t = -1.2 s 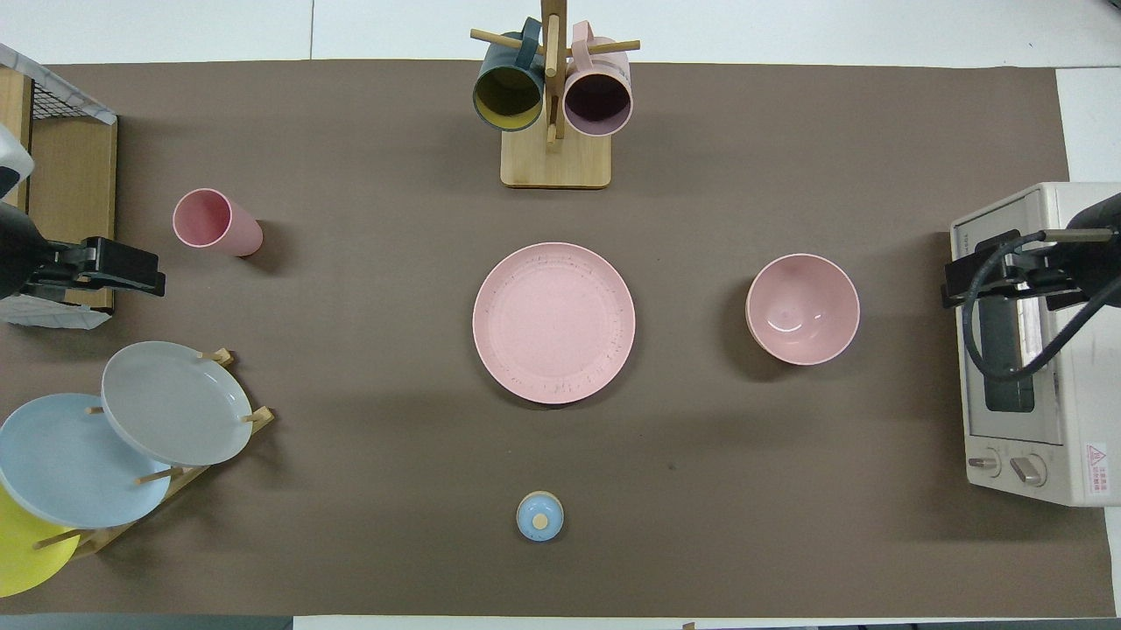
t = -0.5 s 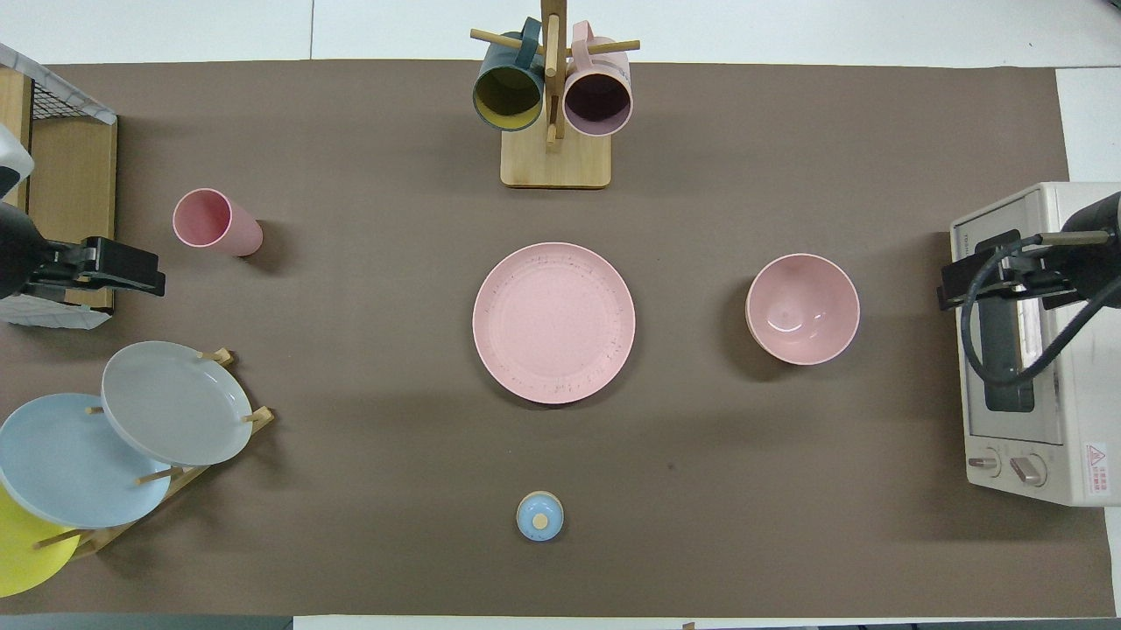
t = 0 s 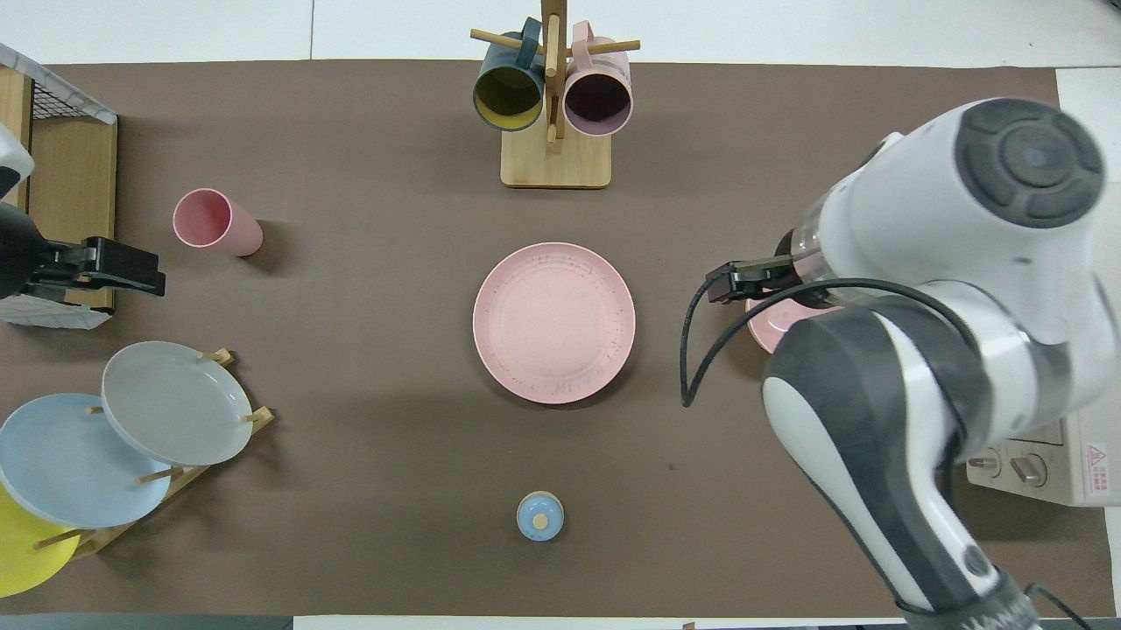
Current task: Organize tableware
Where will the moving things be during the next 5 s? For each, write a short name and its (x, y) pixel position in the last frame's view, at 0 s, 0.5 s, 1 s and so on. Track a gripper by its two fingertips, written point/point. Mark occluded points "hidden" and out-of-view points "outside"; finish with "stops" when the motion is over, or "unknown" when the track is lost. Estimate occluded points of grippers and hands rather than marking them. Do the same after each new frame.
pink bowl: (802, 310) (802, 310) (802, 310) hidden hidden (571, 308) (557, 318) hidden (560, 324) stops
pink cup: (215, 222) (215, 222) (215, 222) (215, 222) (215, 222) (215, 222) (215, 222) (215, 222) (215, 221) (207, 213) (355, 252)
robot's left gripper: (152, 282)/(57, 288) (152, 282)/(57, 288) (152, 282)/(57, 288) (152, 283)/(57, 288) (160, 269)/(67, 274) (238, 211)/(165, 216) (243, 199)/(175, 209) (258, 207)/(195, 218) (246, 218)/(235, 220) (235, 205)/(232, 205) (411, 238)/(407, 239)
robot's right gripper: (813, 284)/(731, 293) (783, 307)/(716, 312) (778, 317)/(726, 325) (754, 318)/(745, 320) (655, 305)/(653, 305) (513, 307)/(510, 307) (500, 323)/(497, 323) (556, 286)/(519, 286) (835, 228)/(739, 228) (1012, 271)/(907, 277) (1031, 275)/(930, 287)

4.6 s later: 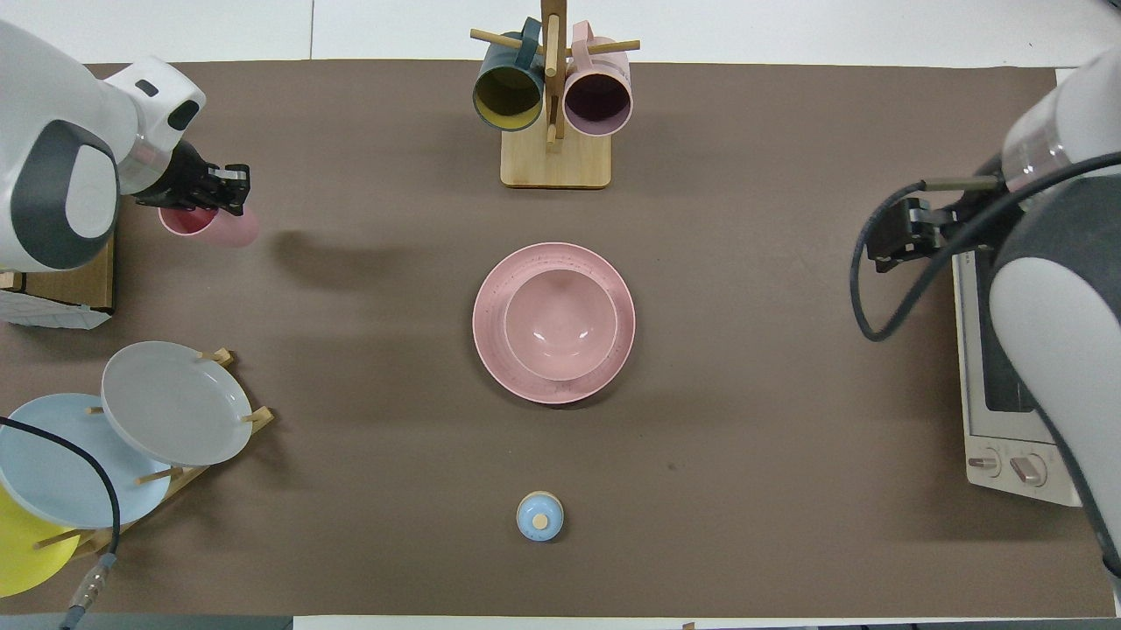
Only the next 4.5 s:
pink cup: (205, 212) (376, 257) hidden hidden hidden hidden hidden (559, 322) stops
robot's left gripper: (241, 207)/(237, 207) (438, 246)/(434, 248) (568, 284)/(565, 286) (581, 304)/(578, 306) (577, 307)/(574, 308) (579, 308)/(575, 309) (597, 293)/(547, 317) (427, 237)/(345, 270) (150, 262)/(51, 280) (145, 293)/(48, 307)
robot's right gripper: (1016, 270)/(912, 279) (1031, 276)/(930, 288) (1040, 276)/(940, 286) (1048, 276)/(948, 285) (1048, 276)/(948, 285) (1068, 282)/(970, 284) (1080, 283)/(983, 283) stops

